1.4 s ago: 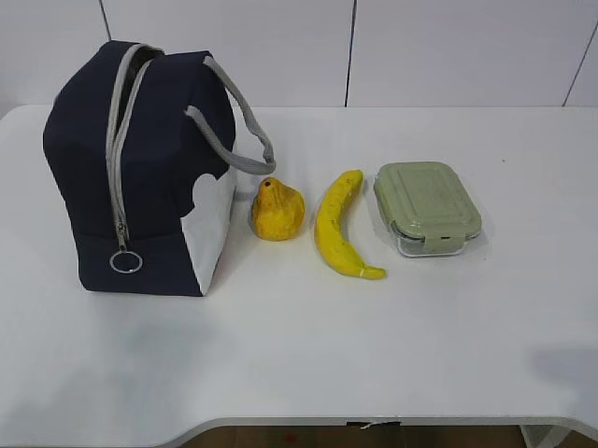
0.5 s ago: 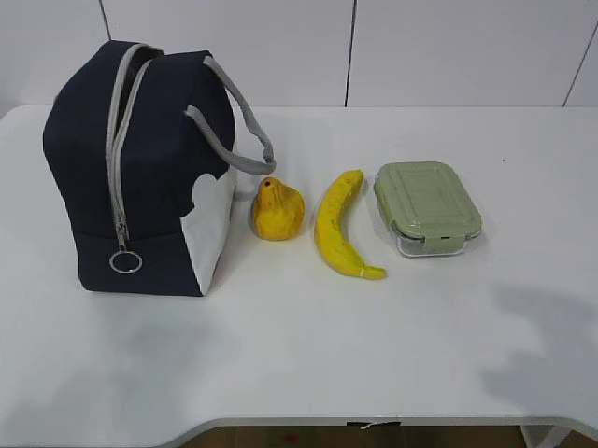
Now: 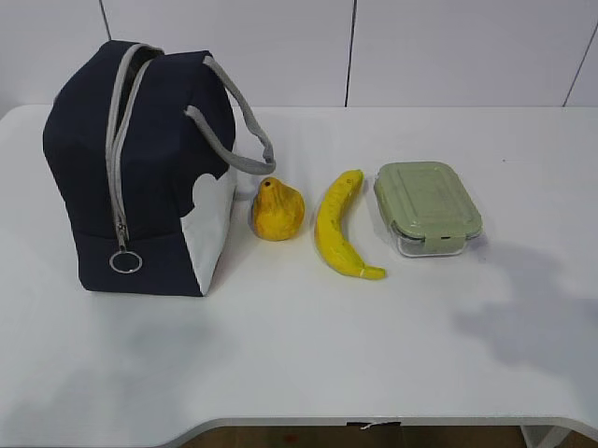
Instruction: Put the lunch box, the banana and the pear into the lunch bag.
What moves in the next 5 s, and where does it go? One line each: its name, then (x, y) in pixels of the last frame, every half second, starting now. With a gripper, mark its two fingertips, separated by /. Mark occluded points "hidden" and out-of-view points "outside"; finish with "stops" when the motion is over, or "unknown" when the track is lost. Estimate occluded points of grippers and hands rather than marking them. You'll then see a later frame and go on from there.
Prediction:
robot's right gripper: outside outside (575, 147)/outside (532, 111)/(553, 123) (531, 144)/(550, 155) (521, 138)/(551, 156) (502, 129)/(534, 153) (488, 151)/(514, 169) (468, 169)/(489, 188) (456, 184)/(474, 202) (442, 187)/(459, 204)

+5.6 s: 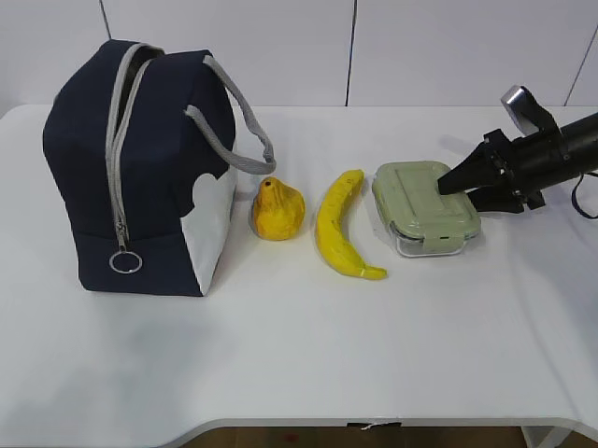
green-lidded lunch box: (426, 207) (420, 208) (414, 208) (413, 209) (412, 210) (413, 210) (412, 209) (415, 207) (418, 196) (385, 156) (347, 113)
robot's right gripper: (439, 190)/(456, 207) (436, 192)/(455, 210) (425, 194)/(444, 211) (426, 195)/(442, 210) (426, 195)/(439, 208) (426, 195)/(439, 208) (427, 195)/(440, 209) (429, 191)/(443, 205) (433, 177)/(447, 193) (435, 135)/(449, 153) (418, 65)/(429, 89)

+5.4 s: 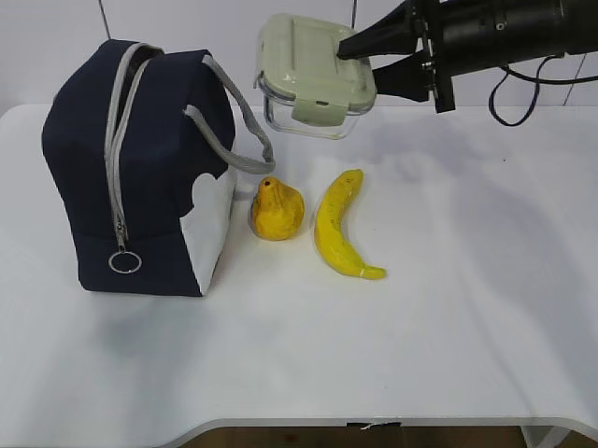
navy lunch bag: (140, 170) (140, 170) (140, 170) (135, 167) (119, 159) (104, 151) (119, 145) (154, 155) (147, 160) stops
green-lidded lunch box: (315, 76) (265, 51) (233, 34) (210, 55) (200, 73) (190, 92) (191, 120) (179, 123) (174, 151) (176, 168) (177, 175)
yellow pear: (278, 211) (278, 211) (278, 211) (278, 211) (278, 211) (278, 211) (279, 211) (280, 211) (281, 211) (287, 214) (290, 216)
robot's left gripper: outside outside outside (49, 93)/(83, 82) (81, 104)/(84, 103) (84, 55)/(86, 54) (113, 36)/(114, 34) (152, 42)/(153, 41) (163, 72)/(164, 71) (168, 81)/(169, 80) (167, 79)/(168, 78)
robot's right gripper: (335, 55)/(346, 83) (282, 28)/(294, 59) outside/(270, 27) (238, 14)/(253, 45) (214, 15)/(233, 45) (205, 54)/(225, 79) (209, 104)/(228, 124) (192, 102)/(212, 121) (186, 140)/(205, 156) (193, 155)/(215, 170) (199, 171)/(223, 183)

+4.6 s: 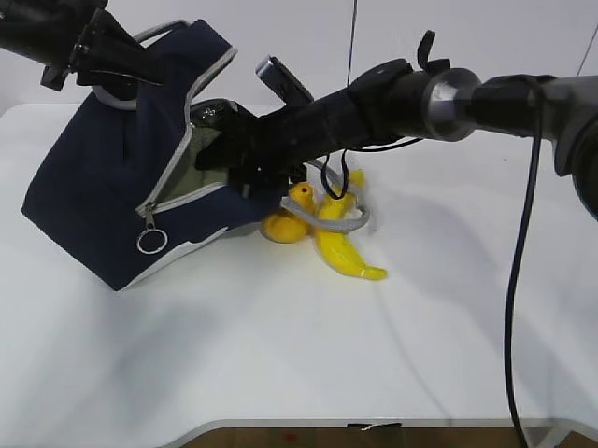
navy lunch bag: (148, 163) (149, 163) (149, 164) (148, 164) (121, 162) (110, 167) stops
green-lidded lunch box: (177, 171) (177, 177) (170, 186) (168, 190) (147, 187) hidden hidden hidden hidden hidden hidden
yellow banana: (341, 227) (343, 228) (342, 227) (341, 227) (341, 227) (341, 227) (342, 227) (342, 226) (329, 215) (337, 226) (341, 225)
yellow pear: (288, 215) (290, 216) (289, 215) (288, 216) (277, 221) stops
robot's left gripper: (168, 80)/(169, 79) (167, 79)/(168, 78) (167, 79)/(169, 78) (163, 82)/(164, 81) (104, 104)/(105, 103) (81, 129)/(83, 128) (80, 132)/(82, 131) stops
robot's right gripper: (196, 163)/(218, 176) (198, 170)/(223, 183) (193, 171)/(223, 183) (235, 130)/(267, 133) (245, 114)/(278, 119) (280, 111)/(316, 113) (323, 152)/(360, 150) (325, 207)/(362, 205) (303, 214)/(340, 216) (299, 209)/(334, 213) (303, 225)/(337, 228)

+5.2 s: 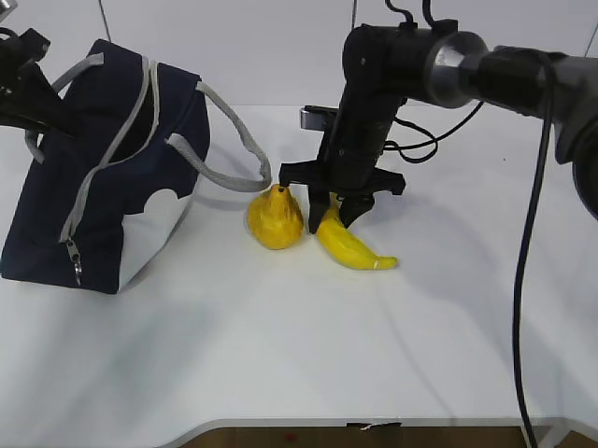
navy lunch bag: (107, 169) (110, 166) (112, 162) (123, 159) (125, 154) (116, 149) (119, 148) (119, 149) (124, 151) stops
yellow banana: (343, 225) (293, 151) (227, 113) (201, 131) (178, 134) (162, 110) (156, 106) (154, 115) (154, 133) (145, 142) (136, 149)
yellow pear: (275, 218) (276, 216) (278, 215) (314, 212) (339, 214) stops
robot's left gripper: (80, 134)/(81, 133) (95, 122)/(96, 121) (109, 101)/(110, 100) (117, 85)/(118, 83) (123, 69)/(124, 67) stops
robot's right gripper: (311, 227)/(333, 228) (268, 142)/(289, 146) (195, 98)/(216, 110) (151, 95)/(172, 109) (147, 115)/(167, 129) (129, 77)/(147, 94) (122, 69)/(140, 87) (121, 81)/(137, 99) (118, 102)/(138, 123) (117, 107)/(152, 137) (124, 89)/(165, 117)

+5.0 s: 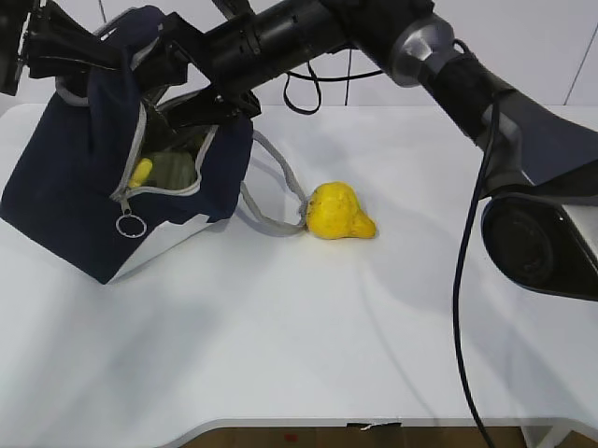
navy lunch bag: (124, 151) (116, 152) (108, 157) (103, 160) stops
green-lidded lunch box: (145, 183) (137, 183) (119, 185) hidden hidden hidden hidden hidden hidden hidden hidden
yellow banana: (136, 149) (136, 150) (119, 156) (111, 158) stops
robot's left gripper: (124, 68)/(125, 66) (97, 70)/(98, 69) (75, 104)/(76, 103) (67, 116)/(68, 115) stops
robot's right gripper: (123, 92)/(163, 120) (155, 75)/(197, 94) (189, 94)/(229, 103) (249, 92)/(282, 95) (276, 74)/(304, 73) (299, 55)/(326, 49) (336, 64)/(365, 56) (386, 86)/(419, 76) (396, 72)/(429, 61) (363, 119)/(408, 105) (331, 165)/(375, 154)

